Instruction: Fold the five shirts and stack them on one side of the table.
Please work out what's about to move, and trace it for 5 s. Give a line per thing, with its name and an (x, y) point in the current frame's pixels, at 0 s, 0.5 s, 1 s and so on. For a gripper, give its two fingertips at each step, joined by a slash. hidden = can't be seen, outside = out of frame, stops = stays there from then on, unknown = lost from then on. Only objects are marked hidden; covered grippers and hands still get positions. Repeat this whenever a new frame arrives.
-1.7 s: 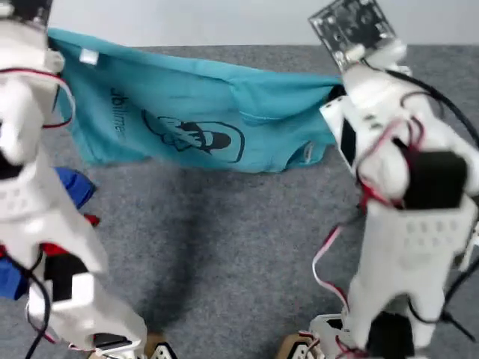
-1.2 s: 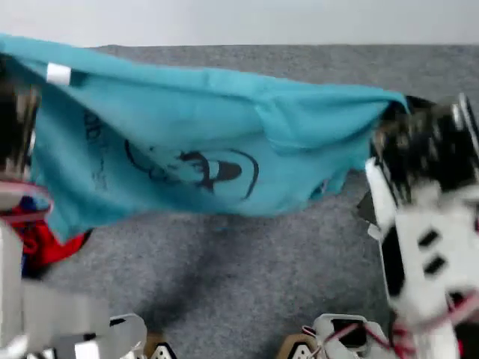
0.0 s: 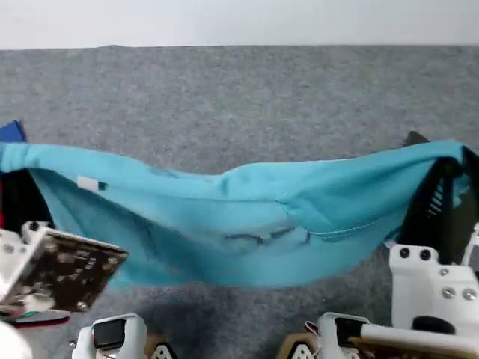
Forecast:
teal printed T-shirt: (243, 218) (241, 220) (239, 223) (243, 221) (244, 206) (241, 195) (238, 183) (236, 177) (238, 193) (244, 206) (245, 211)
left gripper: (9, 159)/(1, 162) (4, 169)/(1, 172) (0, 179)/(0, 183) (10, 172)/(4, 173) (74, 159)/(70, 156) (94, 138)/(90, 136) (114, 116)/(111, 116) (130, 105)/(127, 107) (128, 136)/(125, 138) (130, 170)/(127, 172) (133, 199)/(129, 201)
right gripper: (445, 157)/(461, 150) (454, 183)/(468, 179) (462, 209)/(474, 208) (442, 129)/(457, 122) (329, 107)/(334, 102) (318, 99)/(322, 95) (307, 91)/(311, 88) (301, 91)/(304, 88) (314, 121)/(318, 119) (326, 152)/(329, 151) (332, 199)/(336, 198)

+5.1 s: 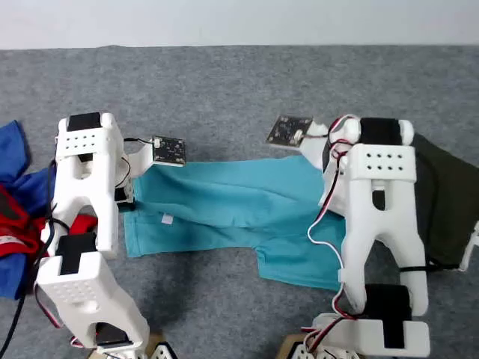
left gripper: (133, 205)/(129, 207) (128, 213)/(123, 217) (126, 213)/(118, 224) (133, 178)/(118, 186) (135, 169)/(123, 175) (134, 171)/(123, 176) (138, 191)/(127, 201) (156, 228)/(144, 240) (153, 234)/(144, 242) (151, 246)/(143, 252) (150, 247)/(143, 253)
right gripper: (333, 209)/(337, 209) (332, 216)/(337, 216) (331, 216)/(341, 220) (324, 181)/(338, 186) (307, 175)/(323, 178) (305, 156)/(320, 159) (296, 142)/(312, 146) (317, 150)/(330, 153) (329, 158)/(337, 160) (329, 158)/(337, 160) (324, 168)/(332, 170)

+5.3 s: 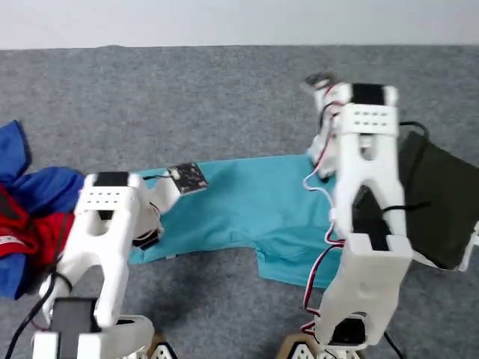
left gripper: (150, 244)/(143, 249) (141, 228)/(133, 234) (174, 219)/(165, 225) (254, 244)/(244, 248) (300, 249)/(290, 252) (311, 225)/(300, 227) (314, 223)/(302, 225) (314, 240)/(299, 242) (310, 257)/(294, 260) (302, 255)/(291, 257) (296, 246)/(289, 247)
right gripper: (320, 178)/(327, 180) (316, 205)/(323, 207) (343, 188)/(351, 189) (410, 201)/(418, 204) (420, 223)/(428, 226) (418, 226)/(425, 229) stops

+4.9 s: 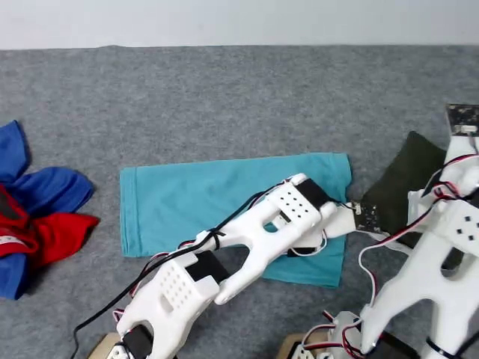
left gripper: (296, 253)/(289, 254) (292, 227)/(286, 228) (289, 222)/(283, 224) (270, 195)/(264, 197) (268, 172)/(256, 176) (266, 159)/(254, 163) (208, 153)/(195, 159) (185, 152)/(172, 158) (161, 152)/(149, 158) (138, 151)/(126, 157) (138, 151)/(126, 157)
right gripper: (418, 226)/(425, 229) (418, 226)/(425, 229) (418, 226)/(425, 229) (418, 226)/(425, 229) (415, 229)/(423, 232) (402, 238)/(409, 241) (329, 225)/(337, 225) (313, 222)/(320, 221) (297, 219)/(304, 218) (281, 215)/(287, 214) (273, 230)/(280, 228)

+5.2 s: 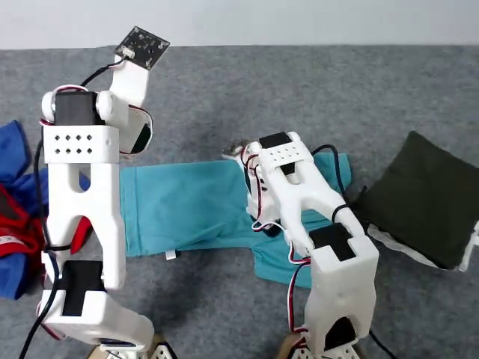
teal printed T-shirt: (242, 212) (242, 212) (242, 212) (242, 212) (242, 212) (242, 212) (242, 212) (242, 212) (242, 212) (240, 210) (233, 204)
left gripper: (138, 151)/(126, 157) (138, 152)/(126, 158) (131, 152)/(119, 158) (128, 152)/(116, 158) (131, 153)/(119, 159) (134, 153)/(122, 159) (211, 206)/(197, 211) (288, 259)/(272, 263) (311, 283)/(297, 293) (307, 269)/(301, 272) (290, 232)/(284, 234)
right gripper: (270, 236)/(277, 233) (242, 214)/(248, 212) (241, 230)/(247, 228) (232, 225)/(239, 223) (236, 208)/(243, 206) (254, 195)/(260, 193) (340, 194)/(347, 195) (427, 192)/(434, 196) (441, 205)/(448, 209) stops

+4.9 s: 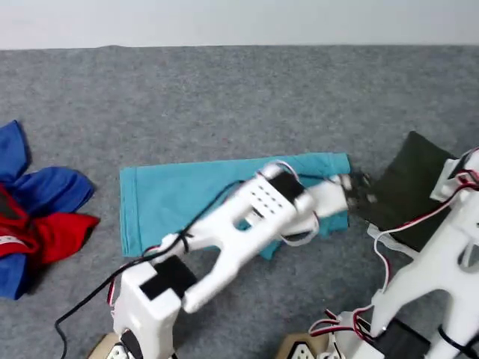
teal printed T-shirt: (234, 204) (230, 201) (230, 201) (230, 201) (230, 201) (230, 201) (229, 201) (229, 201) (195, 205) (197, 204) (218, 202)
left gripper: (296, 237)/(290, 239) (267, 210)/(261, 212) (229, 186)/(221, 190) (192, 162)/(180, 167) (161, 181)/(143, 181) (144, 211)/(123, 206) (140, 212)/(126, 209) (135, 214)/(129, 212) (95, 213)/(90, 212) (116, 193)/(111, 193) (197, 191)/(191, 191)
right gripper: (441, 205)/(448, 209) (441, 205)/(448, 209) (423, 205)/(430, 208) (405, 204)/(413, 208) (391, 204)/(399, 207) (385, 204)/(392, 207) (385, 204)/(392, 207) (385, 204)/(392, 207) (386, 201)/(394, 204) stops

